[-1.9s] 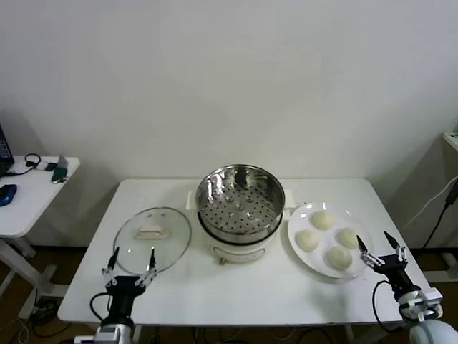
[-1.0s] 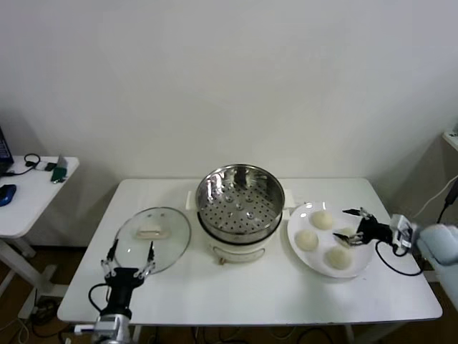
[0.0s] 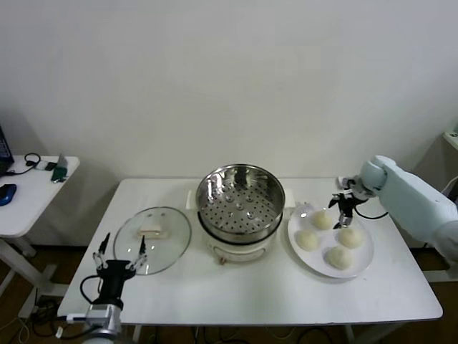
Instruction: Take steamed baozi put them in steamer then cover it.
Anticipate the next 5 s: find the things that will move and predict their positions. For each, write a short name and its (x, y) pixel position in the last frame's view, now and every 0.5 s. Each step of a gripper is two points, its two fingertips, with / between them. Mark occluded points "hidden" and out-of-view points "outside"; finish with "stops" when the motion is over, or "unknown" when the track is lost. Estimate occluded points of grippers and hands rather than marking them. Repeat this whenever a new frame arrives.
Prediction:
white baozi: (323, 220) (323, 220) (322, 220) (321, 213) (308, 184) (274, 162) (248, 172) (243, 183) (243, 190) stops
robot's right gripper: (329, 209)/(333, 230) (325, 210)/(330, 231) (322, 211)/(326, 228) (322, 205)/(326, 221) (303, 169)/(311, 185) (261, 151)/(278, 164) (236, 171)/(255, 176) (235, 185)/(254, 189) (234, 186)/(258, 190) (247, 168)/(271, 178) (299, 173)/(313, 195)

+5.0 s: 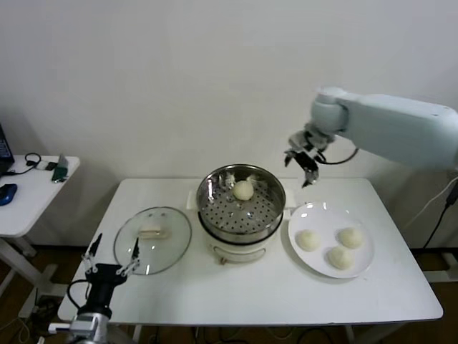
white baozi: (308, 240) (308, 240) (308, 240) (308, 240) (306, 239) (306, 216) (283, 197) (244, 189) (227, 190) (225, 198) (223, 205)
robot's right gripper: (299, 173)/(313, 195) (319, 210)/(328, 234) (311, 226)/(319, 249) (307, 228)/(313, 251) (306, 232)/(311, 248) (309, 208)/(312, 224) (286, 167)/(288, 184) (238, 170)/(240, 187) (224, 194)/(227, 211) (223, 196)/(227, 218) (246, 180)/(252, 203)

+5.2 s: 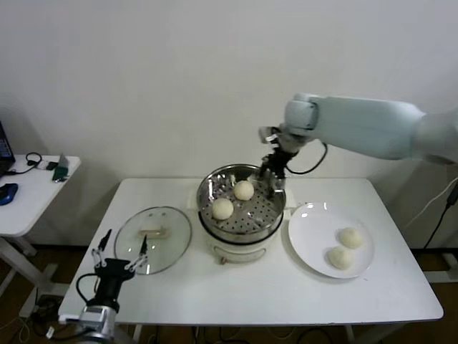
white baozi: (340, 257) (340, 257) (340, 257) (340, 257) (339, 257) (334, 246) (319, 211) (281, 198) (252, 198) (249, 218) (248, 220)
robot's left gripper: (110, 230)/(144, 235) (109, 231)/(144, 236) (106, 236)/(140, 241) (106, 239)/(140, 244) (107, 238)/(142, 244) (108, 238)/(142, 243) (111, 237)/(145, 243) (113, 238)/(147, 245) (111, 234)/(145, 241) stops
robot's right gripper: (271, 177)/(278, 200) (328, 204)/(338, 229) (347, 233)/(358, 258) (339, 243)/(349, 267) (333, 246)/(343, 268) (332, 240)/(341, 258) (313, 193)/(328, 209) (269, 175)/(290, 184) (240, 203)/(262, 205) (240, 221)/(262, 220) (237, 219)/(265, 217)

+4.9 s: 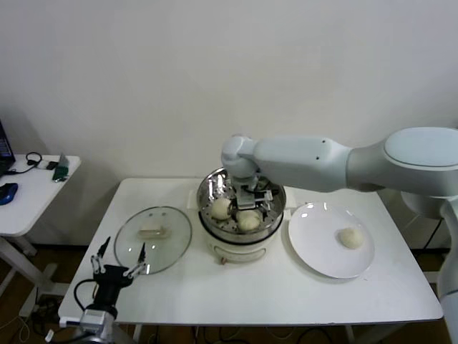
white baozi: (350, 238) (350, 238) (350, 238) (350, 238) (350, 238) (350, 238) (350, 236) (340, 220) (314, 187) (281, 178) (263, 192)
robot's left gripper: (109, 237)/(143, 243) (110, 236)/(144, 242) (113, 236)/(146, 242) (111, 236)/(145, 242) (110, 236)/(143, 243) (108, 238)/(142, 244) (108, 237)/(142, 244) (111, 237)/(144, 243) (117, 233)/(151, 240) (116, 227)/(150, 235) (112, 229)/(146, 236)
robot's right gripper: (238, 221)/(265, 219) (248, 197)/(276, 200) (306, 182)/(326, 202) (348, 211)/(359, 235) (355, 223)/(363, 247) (349, 226)/(356, 248) (349, 228)/(354, 246) (344, 216)/(348, 233) (320, 177)/(323, 195) (275, 167)/(278, 184) (262, 185)/(265, 203)

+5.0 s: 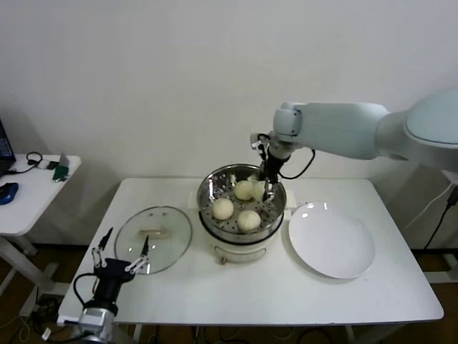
white baozi: (263, 191) (264, 199) (266, 204) stops
robot's left gripper: (112, 228)/(147, 236) (112, 230)/(146, 237) (114, 229)/(148, 237) (114, 229)/(148, 237) (115, 229)/(149, 236) (109, 228)/(144, 236) (106, 220)/(141, 228) (106, 219)/(138, 232) (121, 223)/(137, 242) (149, 224)/(156, 242) (154, 217)/(157, 234)
robot's right gripper: (262, 184)/(265, 201) (264, 197)/(268, 215) (266, 195)/(269, 213) (266, 192)/(270, 214) (270, 179)/(273, 201) (279, 166)/(276, 190) (287, 174)/(274, 195) (311, 180)/(290, 194) (349, 211)/(324, 216) (361, 233)/(335, 237) (367, 244)/(340, 247)

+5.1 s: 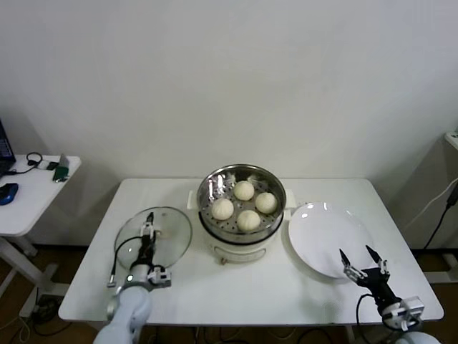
glass lid with cream handle: (152, 240) (152, 239) (150, 237) (145, 232) (141, 215) (137, 198) (193, 191) (233, 192) (243, 198) stops
robot's left gripper: (153, 214)/(156, 232) (153, 208)/(155, 224) (153, 213)/(154, 220) (148, 211)/(148, 213) (124, 198)/(125, 200) (133, 173)/(133, 175) (196, 161)/(197, 163) (238, 165)/(238, 167) (248, 169)/(248, 171) (244, 171)/(244, 173) (244, 173)/(244, 175)
robot's right gripper: (367, 245)/(340, 248) (364, 248)/(338, 252) (362, 250)/(336, 254) (363, 250)/(337, 254) (364, 244)/(338, 250) (356, 237)/(330, 244) (357, 237)/(332, 243) stops

